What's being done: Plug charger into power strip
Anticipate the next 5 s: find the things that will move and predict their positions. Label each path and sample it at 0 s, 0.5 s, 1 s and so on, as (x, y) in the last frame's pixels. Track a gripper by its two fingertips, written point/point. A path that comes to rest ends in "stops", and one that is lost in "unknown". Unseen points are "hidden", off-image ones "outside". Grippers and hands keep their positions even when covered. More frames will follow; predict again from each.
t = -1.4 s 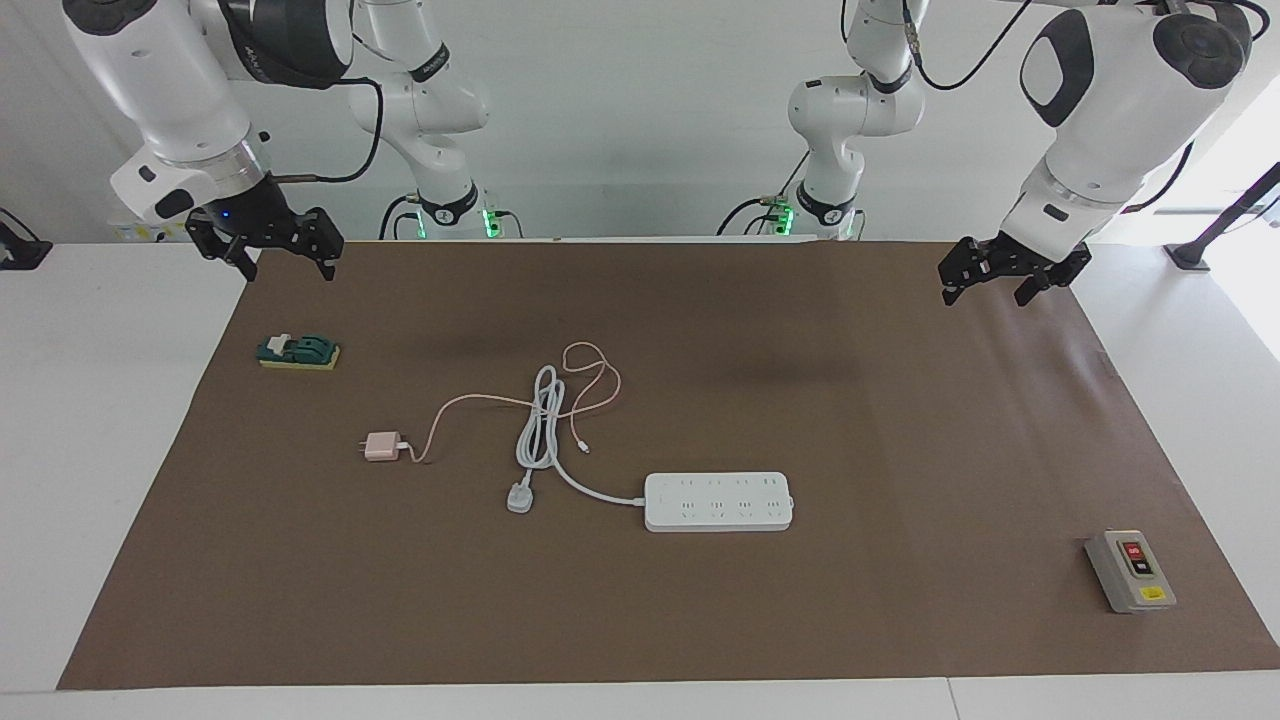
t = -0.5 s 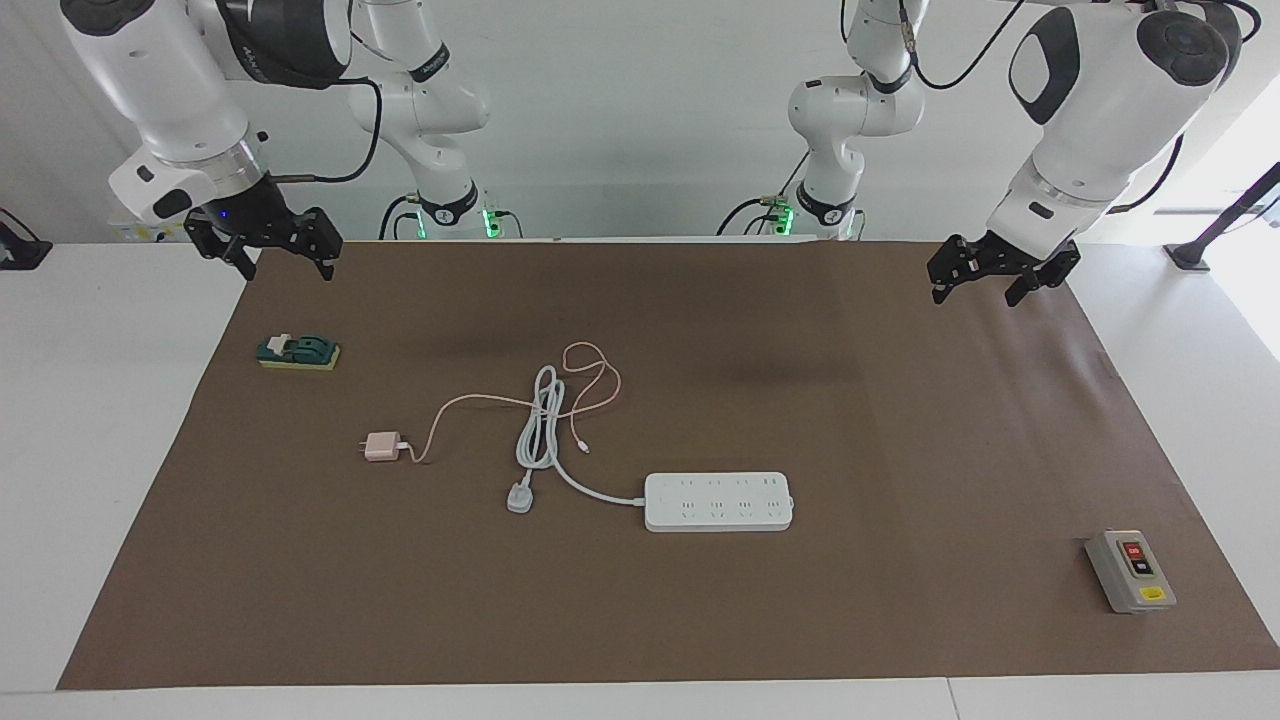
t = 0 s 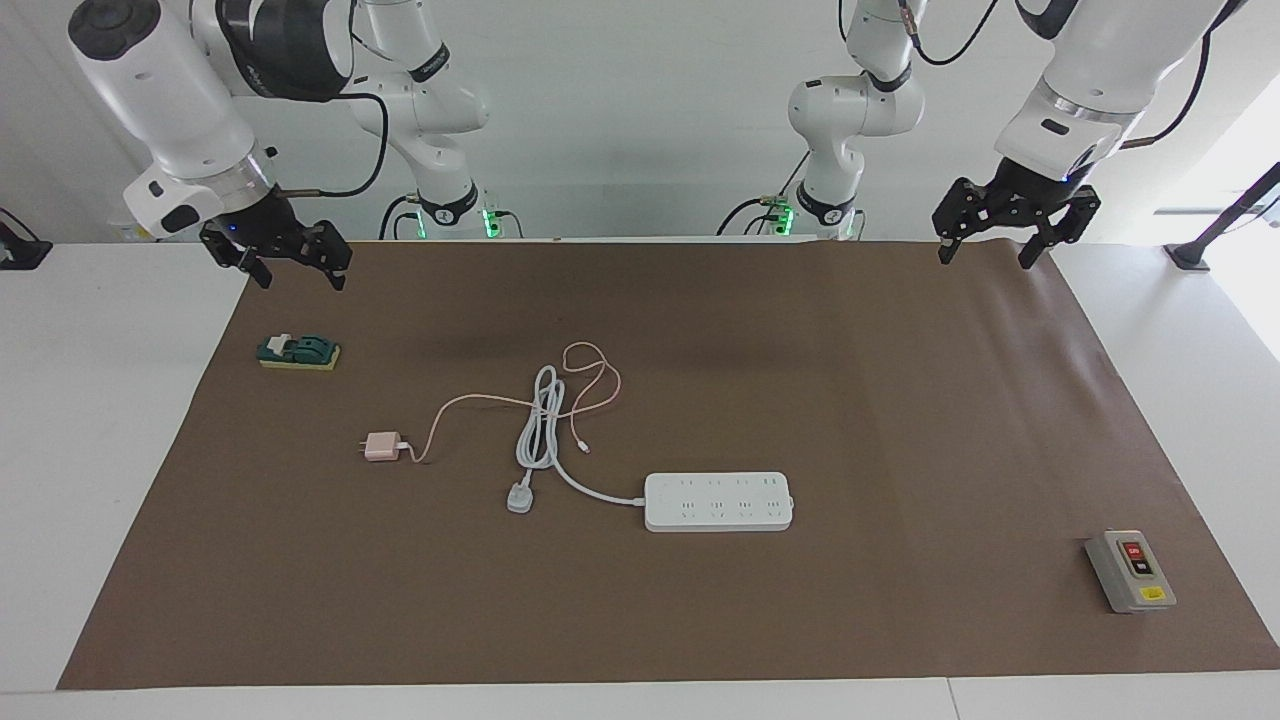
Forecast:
pink charger with cable: (382, 446) (382, 446) (382, 446) (382, 446) (382, 446) (382, 446) (383, 443) (398, 439) (455, 427) (558, 411) (650, 391)
robot's left gripper: (949, 258)/(1023, 261) (923, 309)/(994, 312) (859, 307)/(909, 326) (810, 325)/(822, 352) (780, 349)/(771, 386) (756, 375)/(741, 414) (732, 362)/(719, 398) (735, 357)/(733, 394) (731, 358)/(726, 385) (722, 354)/(718, 381) (720, 353)/(716, 380)
robot's right gripper: (270, 283)/(338, 285) (331, 337)/(368, 362) (360, 382)/(365, 424) (374, 406)/(370, 451) (381, 416)/(376, 462) (384, 425)/(378, 469) (389, 436)/(386, 459) (395, 439)/(393, 462) (454, 419)/(456, 445) (559, 403)/(565, 431) (649, 387)/(656, 413)

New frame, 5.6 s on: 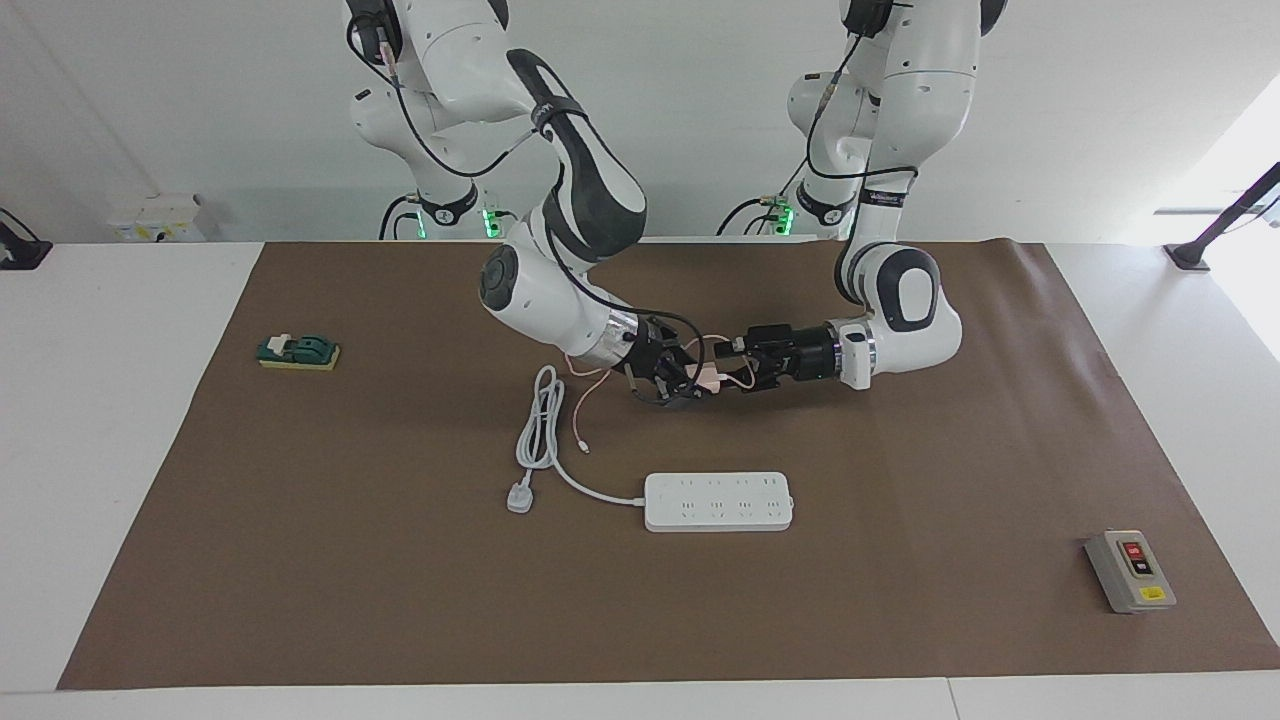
pink charger with cable: (706, 378) (719, 376) (720, 376) (720, 378) (723, 382) (732, 393) (761, 404) (825, 398) (907, 351) (959, 342) (966, 349)
robot's left gripper: (719, 354)/(716, 382) (718, 353)/(714, 383) (716, 355)/(713, 384) (710, 365)/(709, 381) (711, 368)/(710, 380) (722, 375)/(722, 388) (741, 391)/(743, 404) (820, 382)/(826, 392) (895, 338)/(909, 341) (949, 334)/(967, 334) (944, 340)/(963, 336)
robot's right gripper: (696, 369)/(705, 395) (711, 365)/(719, 390) (709, 366)/(717, 392) (709, 367)/(717, 392) (708, 365)/(717, 394) (696, 359)/(709, 407) (641, 376)/(645, 429) (540, 378)/(537, 433) (453, 359)/(464, 408) (384, 342)/(421, 373) (316, 329)/(376, 338)

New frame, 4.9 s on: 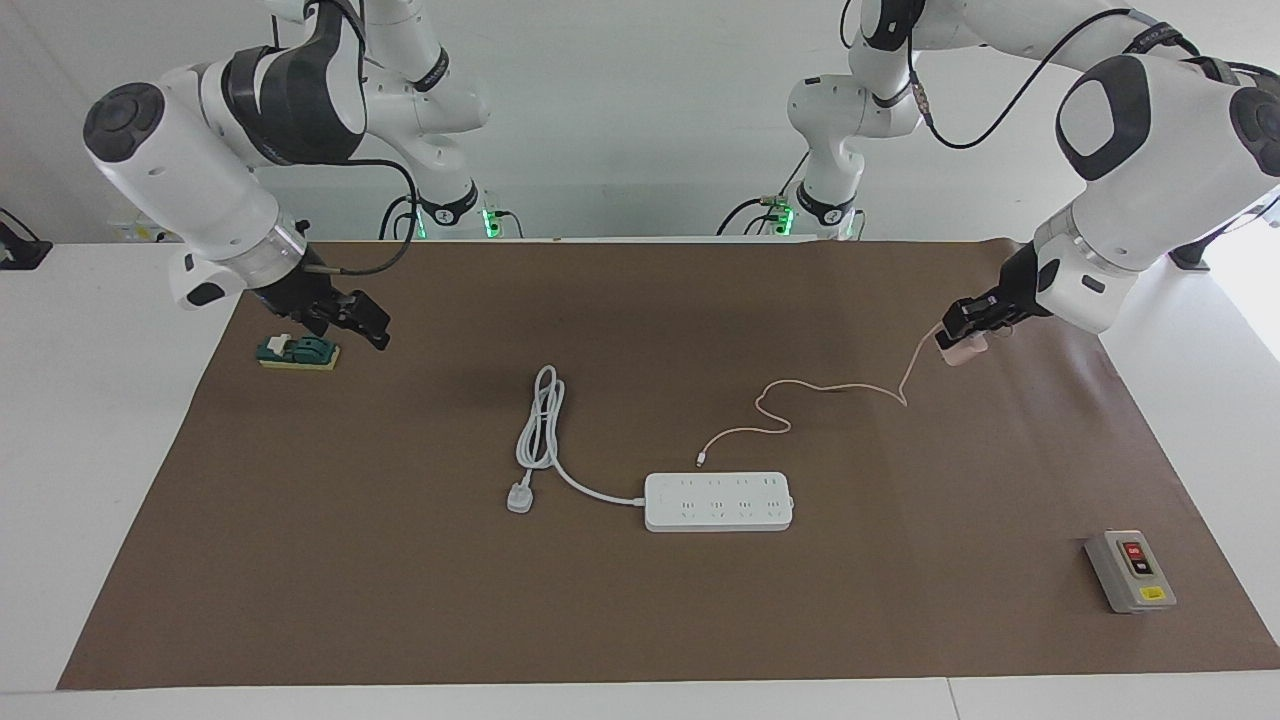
pink charger with cable: (964, 348) (974, 355) (921, 381) (839, 419) (801, 454) (784, 454) (794, 421) (796, 435) (793, 467) (787, 472) (771, 468)
robot's left gripper: (946, 340)/(964, 336) (955, 346)/(974, 341) (901, 378)/(914, 366) (826, 422)/(828, 403) (783, 471)/(780, 452) (774, 466)/(771, 447) (792, 385)/(795, 367) (787, 426)/(788, 408) (791, 466)/(790, 447) (787, 479)/(784, 460) (768, 475)/(765, 457)
robot's right gripper: (325, 331)/(382, 343) (265, 296)/(338, 292) (270, 261)/(345, 256) stops

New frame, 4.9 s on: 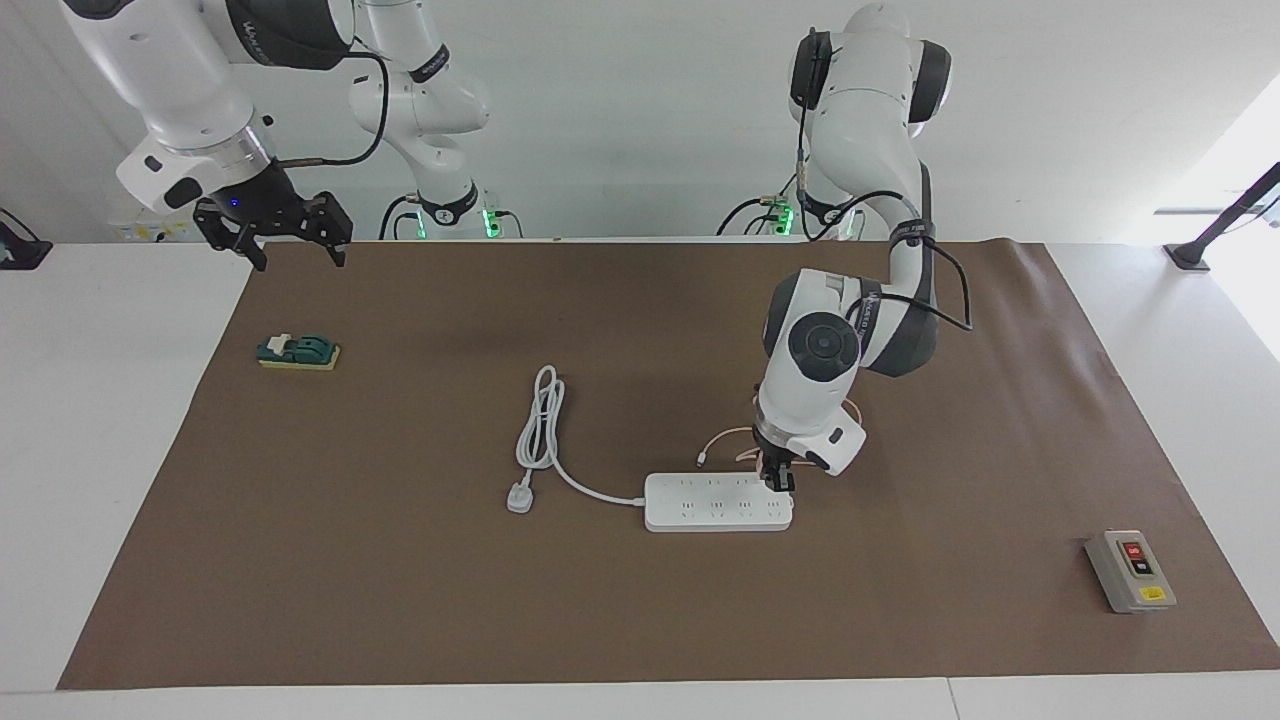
robot's left gripper: (769, 475)/(766, 457) (764, 474)/(761, 456) (766, 476)/(763, 457) (767, 483)/(764, 465) (767, 483)/(764, 465) (769, 487)/(766, 469) (769, 487)/(766, 469) (785, 495)/(779, 467) (849, 487)/(837, 430) (947, 438)/(955, 383) (1010, 372)/(1053, 337)

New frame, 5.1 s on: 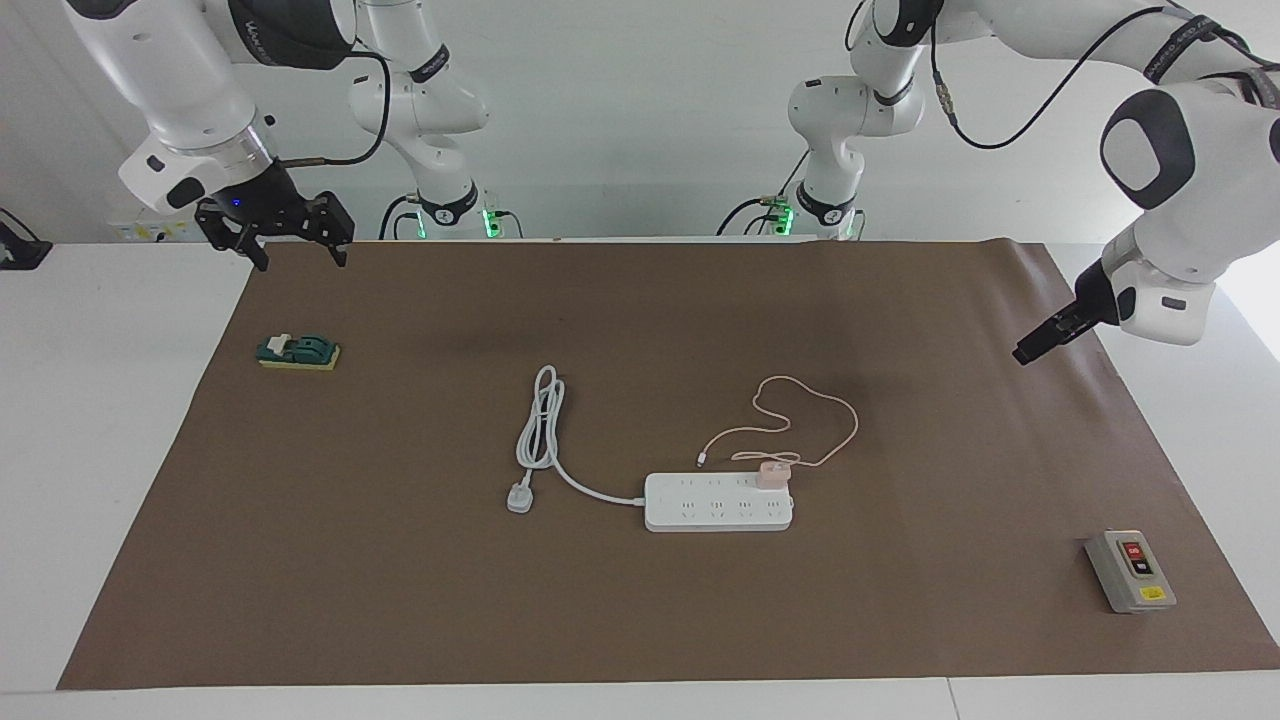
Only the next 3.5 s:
robot's left gripper: (1024, 355)/(1072, 326) (1038, 314)/(1092, 294) (1017, 309)/(1079, 302) (953, 306)/(1013, 302) (937, 308)/(998, 306) (944, 317)/(1007, 314) stops

